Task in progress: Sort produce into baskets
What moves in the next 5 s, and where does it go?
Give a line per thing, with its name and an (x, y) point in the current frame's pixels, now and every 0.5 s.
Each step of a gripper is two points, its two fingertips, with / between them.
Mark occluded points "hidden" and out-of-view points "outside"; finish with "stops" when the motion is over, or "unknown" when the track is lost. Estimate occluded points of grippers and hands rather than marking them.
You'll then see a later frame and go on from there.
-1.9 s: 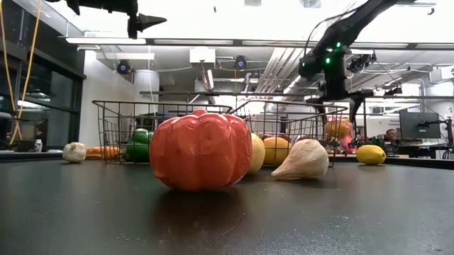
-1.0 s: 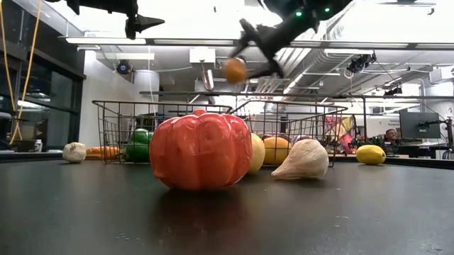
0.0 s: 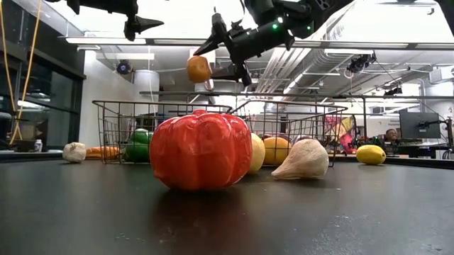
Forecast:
robot's left gripper: (165, 23)/(170, 2) (165, 23)/(170, 2) (174, 14)/outside (143, 52)/(153, 17) outside outside outside outside outside outside outside
robot's right gripper: (196, 56)/(209, 77) (196, 62)/(211, 86) (202, 46)/(213, 70) (223, 34)/(232, 56) outside/(234, 31) outside/(238, 5) outside/(249, 5) outside/(250, 5) outside/(250, 6) outside/(250, 8) outside/(251, 8)

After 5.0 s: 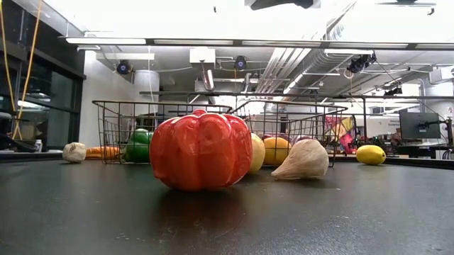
red-orange round fruit: hidden hidden (77, 0) hidden hidden (262, 81) (258, 93) (257, 137) hidden hidden hidden
robot's left gripper: outside outside outside (198, 5)/outside (254, 60)/(268, 39) (256, 96)/(272, 80) (253, 93)/(269, 78) (253, 86)/(267, 63) (217, 31)/(225, 9) (204, 32)/(211, 13) (201, 36)/(209, 18)
robot's right gripper: outside/(251, 8) outside/(260, 18) outside outside (290, 4)/(316, 16) (296, 31)/(318, 33) (299, 37)/(320, 36) (300, 42)/(322, 42) (322, 75)/(348, 71) (352, 136)/(382, 131) (355, 146)/(385, 142)

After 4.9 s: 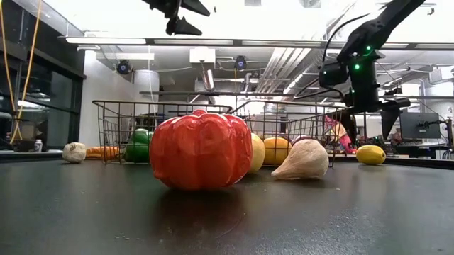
bright yellow lemon: (371, 155) (371, 155) (351, 124) (331, 93) (293, 79) (275, 85) (279, 114) (282, 131) stops
pale yellow fruit: (246, 153) (246, 153) (246, 153) (246, 153) (246, 153) (246, 153) (246, 153) (246, 153) (246, 153) (244, 153) (233, 115)
robot's left gripper: (202, 35)/(210, 17) (201, 37)/(210, 17) (201, 37)/(211, 15) (202, 35)/(212, 16) (194, 46)/(205, 26) (193, 47)/(205, 27) (193, 47)/(205, 27) (195, 44)/(206, 25) (181, 56)/(191, 35) (182, 49)/(189, 24) (181, 10)/outside
robot's right gripper: (355, 144)/(385, 140) (351, 160)/(382, 155) (360, 165)/(379, 160) (331, 103)/(345, 105) (269, 71)/(279, 82) (260, 71)/(271, 82) (252, 28)/(263, 51) (265, 11)/(248, 43) (277, 123)/(243, 120) (255, 169)/(224, 157) (239, 127)/(228, 125)

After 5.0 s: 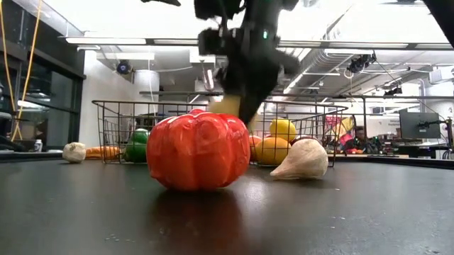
red-orange round fruit: (252, 148) (252, 148) (252, 148) (252, 148) (252, 148) (252, 148) (260, 148) (267, 149) stops
bright yellow lemon: (282, 131) (282, 131) (282, 131) (282, 131) (291, 132) (292, 132) (299, 132) (306, 132) stops
pale yellow fruit: (233, 115) (281, 61) (283, 73) (282, 87) (302, 142) (301, 134) (308, 135) (315, 135) stops
black wire basket: (163, 132) (163, 132) (163, 132) (163, 132) (163, 132) (166, 132) (176, 133) (187, 133) stops
black wire basket: (287, 134) (287, 134) (287, 134) (287, 134) (287, 134) (289, 134) (296, 134) (303, 135) stops
yellow-orange mango: (274, 151) (274, 151) (274, 151) (274, 151) (274, 151) (274, 151) (281, 151) (287, 152) stops
dark purple-red fruit: (305, 150) (305, 150) (305, 150) (305, 150) (307, 150) (309, 150) (317, 150) (325, 150) stops
robot's left gripper: (181, 10)/outside (170, 26)/outside (172, 40)/(188, 13) (116, 78)/(142, 67) (66, 92)/(99, 96) (73, 112)/(107, 116) (95, 120)/(127, 121) (76, 109)/(108, 108) (77, 128)/(84, 128) (73, 143)/(81, 150) (71, 148)/(77, 155)
robot's right gripper: (239, 127)/(228, 125) (278, 67)/(280, 69) (276, 75)/(290, 84) (272, 78)/(287, 86) (265, 95)/(287, 107) (258, 79)/(276, 91) (252, 54)/(268, 68) (253, 54)/(269, 69) (252, 54)/(269, 69) (250, 51)/(267, 68) (249, 49)/(266, 66)

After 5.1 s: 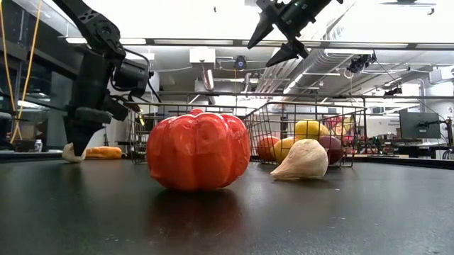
round white garlic bulb: (75, 152) (78, 140) (124, 74) (147, 65) (169, 56) hidden hidden hidden hidden hidden hidden
orange carrot: (97, 153) (97, 153) (97, 153) (97, 153) (97, 153) (97, 153) (97, 153) (97, 153) (97, 153) (99, 153) (112, 140)
robot's left gripper: (71, 148)/(76, 154) (76, 139)/(78, 140) (116, 79)/(121, 76) (158, 51)/(161, 47) (169, 42)/(173, 36) (176, 63)/(185, 52) (113, 85)/(128, 87) (104, 117)/(116, 123) (98, 136)/(113, 141) (94, 150)/(107, 157) (106, 145)/(109, 146)
robot's right gripper: (249, 49)/(266, 66) (249, 49)/(266, 66) (249, 49)/(266, 66) (248, 49)/(266, 66) (246, 46)/(264, 63) (246, 46)/(264, 63) (246, 46)/(264, 63) (242, 51)/(260, 68) stops

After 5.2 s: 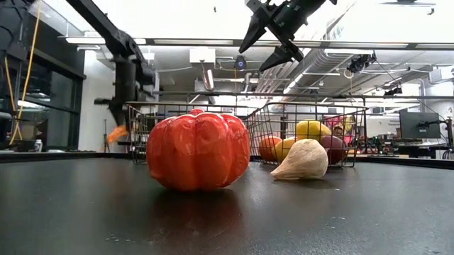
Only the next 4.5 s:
orange carrot: (120, 132) (163, 77) (190, 75) hidden hidden hidden hidden hidden hidden hidden
pointed beige garlic bulb: (303, 160) (303, 160) (303, 160) (303, 160) (303, 160) (303, 160) (303, 160) (299, 158) (265, 121) (223, 75)
robot's left gripper: (120, 132)/(124, 133) (158, 72)/(162, 70) (194, 71)/(199, 65) (192, 79)/(203, 66) (183, 28)/(189, 7) (168, 18)/outside (165, 25)/(172, 5) (165, 25)/(172, 5) outside outside
robot's right gripper: (240, 53)/(259, 71) (238, 50)/(257, 67) (240, 48)/(258, 65) (252, 20)/(267, 40) (298, 26)/(305, 60) (332, 100)/(301, 114) (329, 170)/(295, 166) (306, 170)/(290, 165) (236, 87)/(234, 84) (212, 67)/(218, 69)

